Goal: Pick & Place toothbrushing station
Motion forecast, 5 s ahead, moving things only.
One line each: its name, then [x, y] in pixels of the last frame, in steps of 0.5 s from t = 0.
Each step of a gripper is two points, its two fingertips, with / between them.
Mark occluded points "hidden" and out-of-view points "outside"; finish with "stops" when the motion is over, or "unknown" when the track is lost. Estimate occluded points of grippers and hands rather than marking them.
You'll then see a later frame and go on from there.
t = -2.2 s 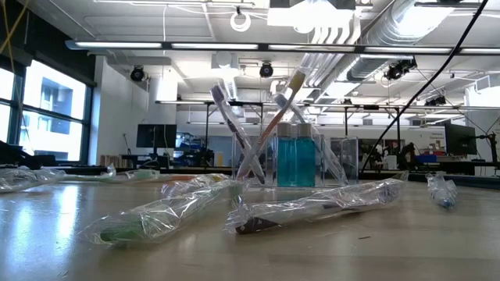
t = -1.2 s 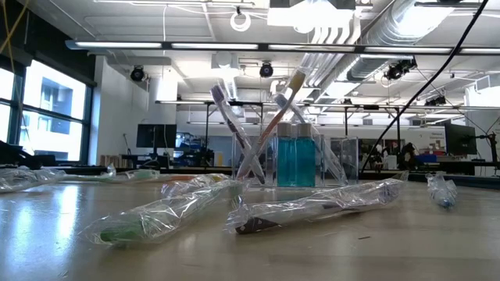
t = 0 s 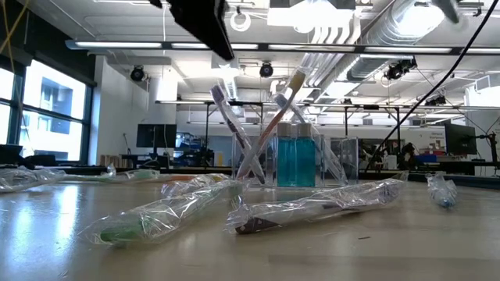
wrapped green and white toothbrush: [442, 3] [421, 28] [421, 32] [430, 25] [455, 6] [466, 3] [450, 5] [437, 6] [441, 6] hidden hidden
robot's left gripper: [232, 60]/[230, 60] [235, 87]/[234, 86] [230, 85]/[230, 83] [224, 75]/[224, 73] [239, 62]/[238, 60] [242, 55]/[241, 52] [236, 49]/[234, 45] [223, 51]/[222, 47] [220, 53]/[219, 49] [224, 51]/[223, 47] [222, 35]/[220, 30]
robot's right gripper: outside [394, 6]/[395, 7] [396, 16]/[397, 17] [410, 18]/[410, 18] outside outside outside outside outside outside outside

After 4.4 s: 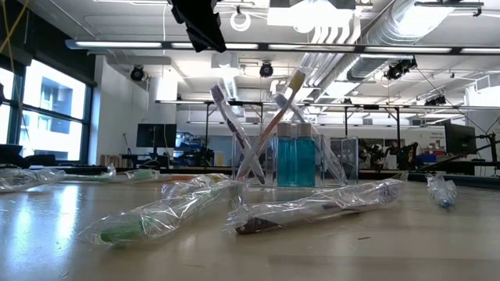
wrapped green and white toothbrush: hidden hidden hidden hidden [366, 17] [338, 47] [322, 75] [321, 95] [319, 112] [313, 117] [309, 122]
robot's left gripper: [224, 51]/[223, 47] [222, 41]/[220, 36] [221, 13]/[219, 7] outside outside outside outside outside outside outside [185, 32]/[182, 27]
robot's right gripper: outside outside outside outside outside [322, 29]/[321, 30] [306, 62]/[306, 63] [302, 79]/[301, 81] [302, 82]/[301, 90] [313, 43]/[306, 61] outside/[341, 19]

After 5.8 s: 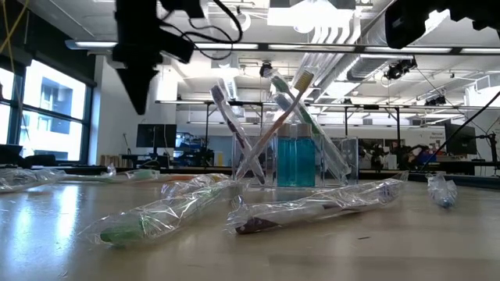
wrapped orange toothbrush: [173, 177] [173, 177] [173, 177] [173, 177] [173, 177] [178, 177] [188, 140] [200, 78] [215, 47] [234, 63] [253, 79]
wrapped light green toothbrush: [109, 176] [109, 176] [109, 176] [109, 176] [109, 176] [99, 178] [92, 179] stops
robot's left gripper: [144, 113]/[144, 114] [169, 118]/[169, 119] [182, 137]/[188, 137] [186, 151]/[195, 150] [188, 175]/[197, 177] [185, 186]/[187, 187] [184, 162]/[184, 162] [194, 82]/[194, 82] [226, 8]/[226, 8] [256, 40]/[256, 40] [259, 57]/[259, 57]

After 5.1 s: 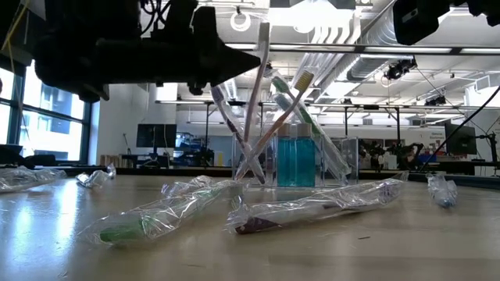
wrapped orange toothbrush: [257, 83] [259, 100] [261, 117] [262, 123] stops
robot's left gripper: [259, 61]/[259, 61] [253, 71]/[253, 71] [256, 108]/[256, 108] [263, 112]/[263, 112] [262, 113]/[263, 112] [264, 113]/[265, 111] [264, 114]/[267, 110] [258, 116]/[266, 109] [260, 91]/[267, 83] [259, 69]/[263, 68] [215, 63]/[208, 49]

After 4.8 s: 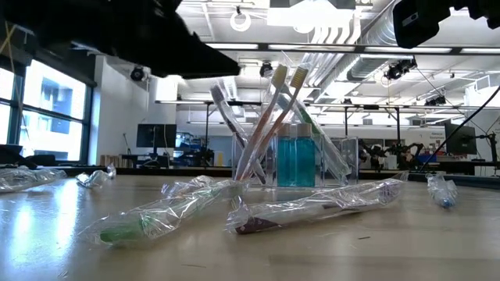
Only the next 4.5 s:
robot's left gripper: [238, 70]/[235, 67] [182, 49]/[168, 28] [118, 45]/[113, 31] [73, 68]/[75, 58] [46, 103]/[58, 102] outside/[7, 152] outside/[6, 178] outside outside/[0, 203] outside

